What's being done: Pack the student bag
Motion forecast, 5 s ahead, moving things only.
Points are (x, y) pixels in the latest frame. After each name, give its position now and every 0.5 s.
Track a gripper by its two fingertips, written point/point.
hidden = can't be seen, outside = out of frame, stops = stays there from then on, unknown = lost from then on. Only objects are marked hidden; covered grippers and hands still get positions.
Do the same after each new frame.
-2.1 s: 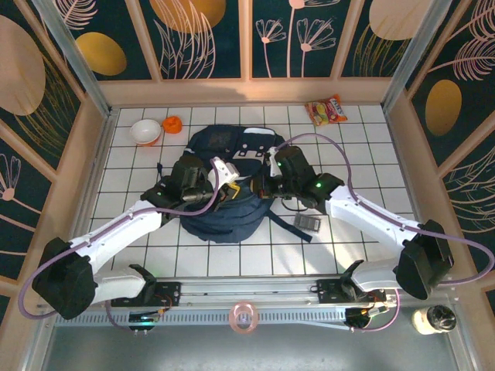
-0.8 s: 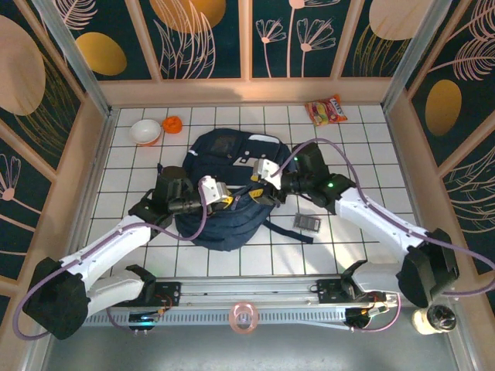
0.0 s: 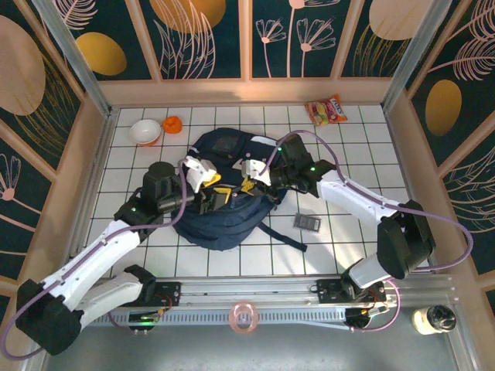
navy blue backpack: (229, 189) (229, 189) (234, 188) (238, 188) (241, 188) (243, 187) (252, 187) (257, 189) (261, 192) (252, 193) (240, 195)
small grey calculator: (307, 223) (307, 223) (307, 223) (307, 223) (307, 223) (307, 223) (308, 222) (312, 221) (316, 220) stops
robot's left gripper: (220, 178)/(229, 190) (218, 198)/(230, 202) (229, 202)/(232, 202) (213, 201)/(213, 201) (221, 199)/(221, 199) (221, 197)/(221, 197) (203, 180)/(203, 180) (200, 163)/(215, 179) (238, 166)/(244, 182) (212, 164)/(213, 165) (204, 168)/(205, 169)
robot's right gripper: (243, 188)/(243, 188) (242, 187)/(242, 187) (242, 187)/(242, 187) (261, 181)/(261, 181) (237, 192)/(238, 179) (238, 189)/(238, 188) (264, 174)/(264, 173) (269, 178)/(269, 177) (267, 179)/(267, 178) (283, 173)/(289, 163) (310, 190)/(321, 179)

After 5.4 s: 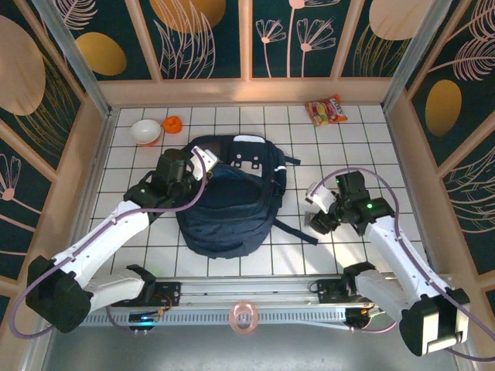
navy blue backpack: (230, 196) (230, 196) (230, 196) (230, 196) (230, 196) (236, 194) (239, 192) (241, 191) (242, 189) stops
small grey calculator: (317, 220) (317, 220) (317, 220) (317, 219) (297, 190) (254, 191) (242, 188) (241, 184) (240, 180) stops
robot's left gripper: (206, 169)/(206, 170) (210, 172)/(211, 172) (211, 171)/(211, 172) (212, 172)/(212, 172) (214, 172)/(215, 173) (222, 172)/(223, 172) (225, 173)/(225, 174) (225, 172)/(226, 172) (225, 170)/(226, 171) (227, 173)/(227, 174) (215, 169)/(226, 181)
robot's right gripper: (312, 221)/(323, 205) (312, 230)/(319, 214) (312, 229)/(319, 213) (314, 226)/(319, 214) (305, 205)/(310, 192) (252, 199)/(252, 182) (243, 197)/(244, 182) (244, 193)/(247, 174) (244, 198)/(251, 168) (251, 175)/(262, 145) (256, 162)/(256, 161)

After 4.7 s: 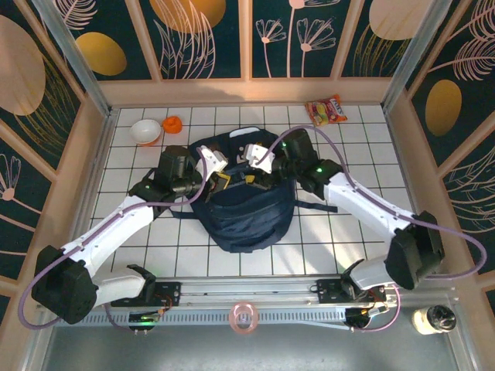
navy blue backpack: (243, 189) (245, 186) (244, 186) (244, 187) (243, 187) (243, 187) (243, 187) (244, 186) (247, 183) (250, 181) (252, 181)
robot's left gripper: (228, 177)/(228, 177) (205, 175)/(216, 188) (215, 195)/(220, 202) (217, 200)/(217, 200) (215, 199)/(215, 199) (215, 198)/(215, 198) (220, 204)/(220, 204) (230, 211)/(230, 211) (231, 191)/(239, 211) (232, 187)/(238, 210) (245, 193)/(245, 193)
robot's right gripper: (247, 176)/(253, 154) (260, 164)/(260, 163) (260, 165)/(260, 163) (263, 168)/(269, 159) (259, 189)/(266, 192) (249, 186)/(257, 197) (251, 185)/(252, 188) (248, 185)/(248, 186) (255, 184)/(256, 185) (259, 183)/(260, 184) (274, 171)/(283, 173)

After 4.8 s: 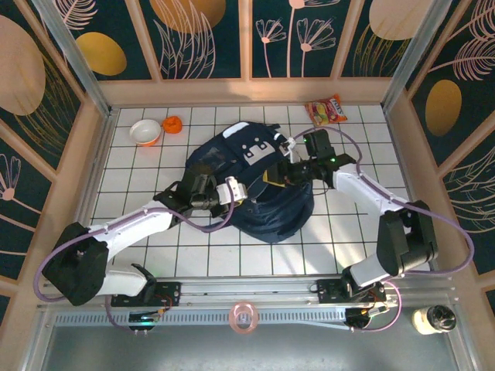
navy blue backpack: (251, 181) (254, 181) (253, 181) (253, 181) (252, 180) (247, 180) (243, 180) (237, 181) (235, 182) (237, 181) (239, 179)
robot's left gripper: (241, 197)/(241, 197) (247, 193)/(247, 193) (248, 193)/(248, 193) (247, 193)/(247, 193) (246, 191)/(246, 191) (219, 179)/(227, 197) (240, 194)/(240, 194) (216, 184)/(221, 197) (243, 187)/(245, 195) (241, 193)/(241, 193) (198, 162)/(220, 183)
robot's right gripper: (264, 179)/(268, 181) (263, 189)/(274, 189) (259, 199)/(269, 198) (259, 201)/(269, 200) (274, 196)/(274, 196) (253, 202)/(254, 202) (255, 199)/(255, 199) (261, 200)/(261, 200) (259, 201)/(260, 201) (285, 187)/(285, 187) (304, 162)/(325, 166)

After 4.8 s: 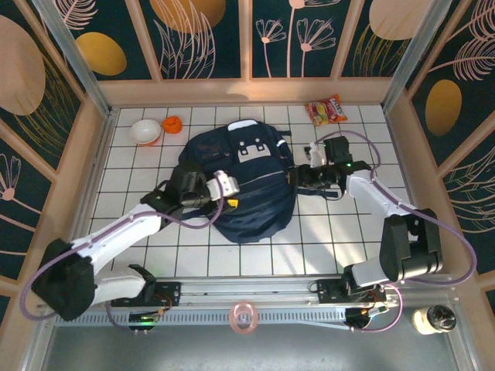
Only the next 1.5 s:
robot's left gripper: (230, 183)/(236, 200) (142, 163)/(172, 162) (126, 181)/(154, 173) (124, 174)/(151, 166)
robot's right gripper: (289, 180)/(295, 180) (329, 166)/(353, 170) (324, 174)/(349, 174) (330, 168)/(356, 169)

